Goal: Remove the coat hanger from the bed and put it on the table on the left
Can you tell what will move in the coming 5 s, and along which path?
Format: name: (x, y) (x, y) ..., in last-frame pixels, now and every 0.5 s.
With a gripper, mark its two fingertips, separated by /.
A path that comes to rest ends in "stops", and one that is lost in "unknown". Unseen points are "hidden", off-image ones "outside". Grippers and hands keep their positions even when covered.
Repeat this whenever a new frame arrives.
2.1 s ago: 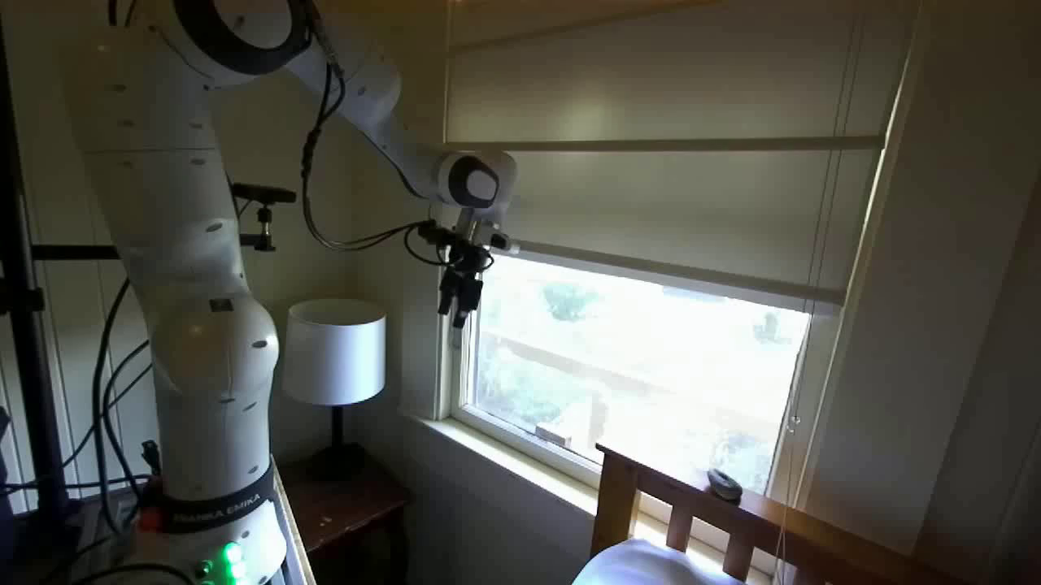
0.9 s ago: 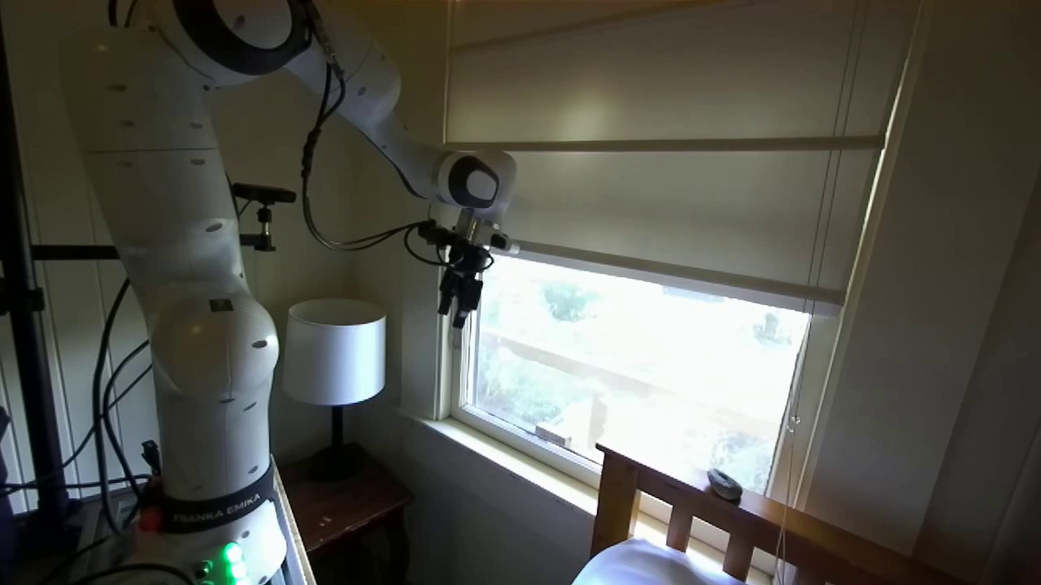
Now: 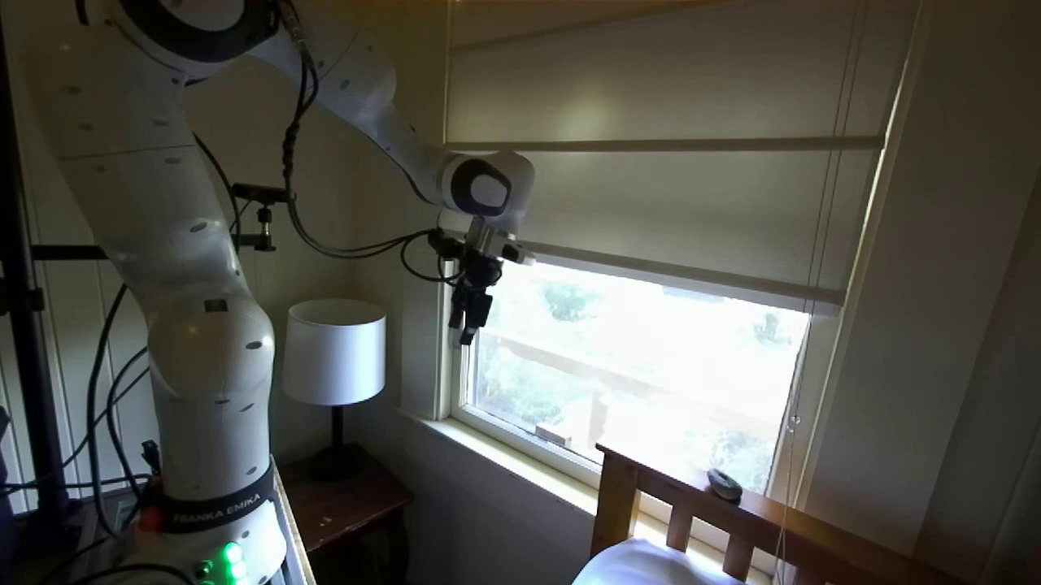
gripper: (466, 343)/(455, 329) (506, 323)/(500, 304) (522, 283)/(523, 269) (571, 265)/(561, 261) (653, 233)/(622, 239) (649, 257)/(622, 259) (590, 371)/(594, 366) (567, 399)/(579, 392) (526, 542)/(550, 517) outside outside

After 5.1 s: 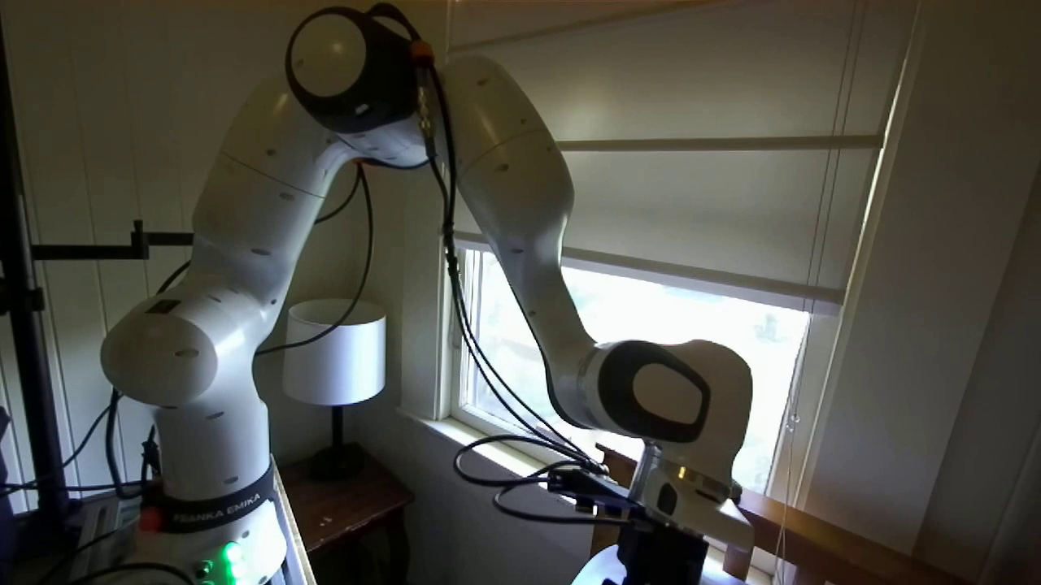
white coat hanger: hidden hidden hidden hidden hidden hidden hidden (703, 574) (691, 554) (672, 543) hidden
gripper: outside outside outside outside outside outside outside outside (736, 495)/(735, 496) (715, 463)/(711, 464) (649, 560)/(629, 544)

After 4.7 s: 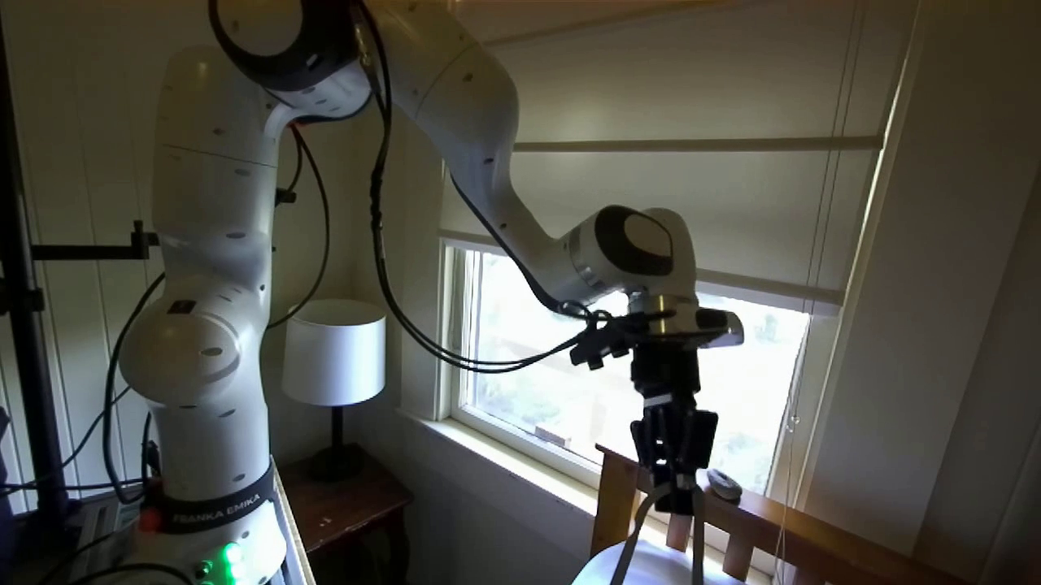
white coat hanger: (662, 556) hidden hidden hidden hidden hidden hidden hidden hidden hidden (659, 583)
gripper: (689, 508)/(674, 507) outside/(603, 556) outside/(614, 554) (638, 579)/(619, 551) (635, 581)/(607, 557) outside outside outside outside outside outside

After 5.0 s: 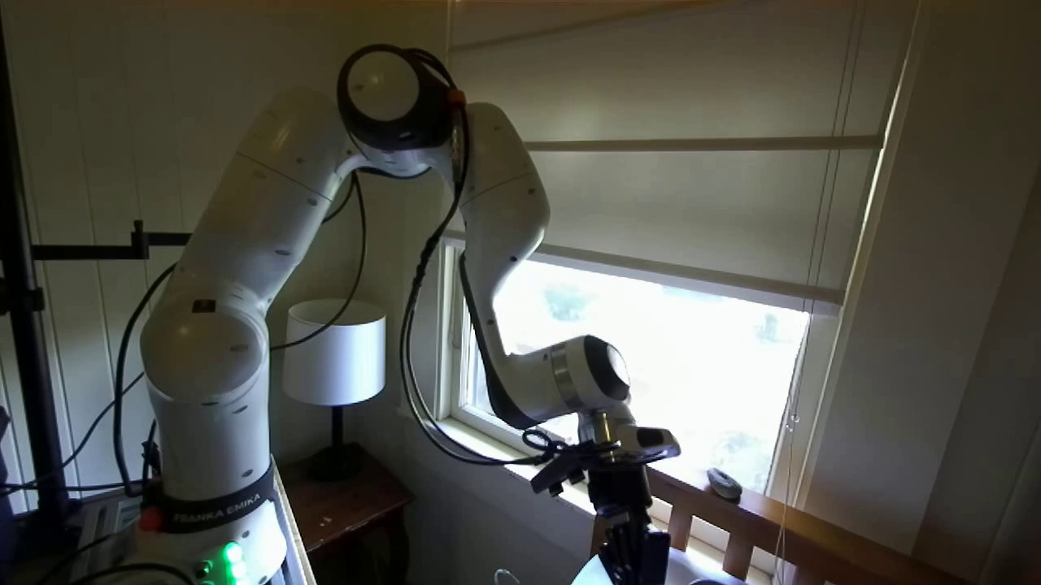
white coat hanger: (659, 583) (686, 532) (672, 490) (604, 460) (600, 415) (592, 365) (554, 376) (515, 387) (481, 402) (460, 431) (439, 437)
gripper: outside (691, 494)/(689, 496) (656, 363)/(655, 365) (593, 382)/(591, 383) (608, 341)/(607, 341) (604, 295)/(603, 294) (583, 298)/(581, 297) (550, 324)/(549, 322) (508, 383)/(507, 381) (490, 419)/(488, 417) (483, 405)/(482, 404)

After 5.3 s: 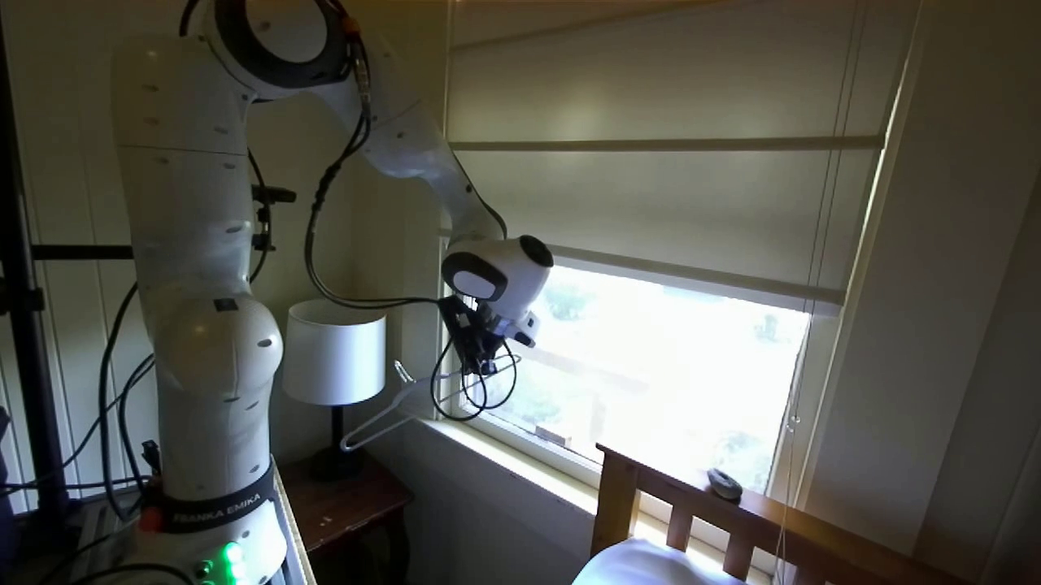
white coat hanger: (426, 400) (417, 367) (407, 369) (392, 384) (394, 387) (381, 397) (362, 414) (356, 420) (355, 422) (351, 419) (329, 429)
gripper: (466, 375)/(465, 374) (457, 346)/(456, 344) (448, 355)/(448, 353) (435, 383)/(435, 382) (438, 386)/(438, 385) (436, 388)/(436, 386) (406, 413)/(406, 412) (395, 423)/(395, 421) (395, 424)/(395, 423) (395, 423)/(395, 421) (367, 435)/(367, 434)

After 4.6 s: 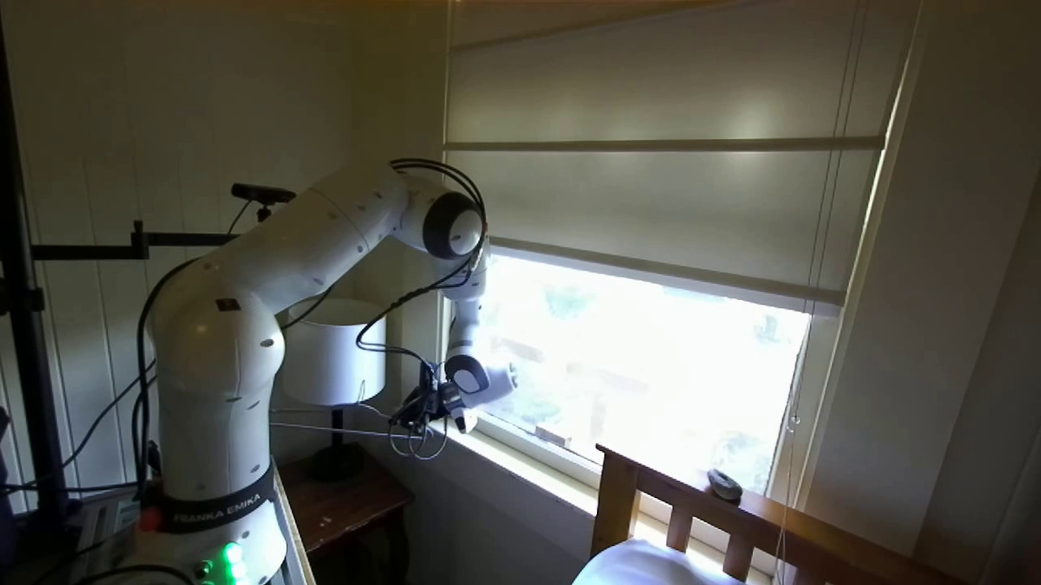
white coat hanger: (348, 418) (325, 431) (324, 439) (328, 446) (325, 450) (323, 456) (321, 461) (324, 468) (331, 472) (336, 468) (341, 465)
gripper: (391, 423)/(391, 421) (362, 440)/(363, 438) (357, 449)/(357, 448) (367, 454)/(368, 453) (355, 454)/(356, 453) (352, 462)/(353, 460) (348, 464)/(349, 463) (356, 471)/(356, 470) (362, 473)/(362, 472) (366, 465)/(367, 464) (376, 454)/(381, 446)

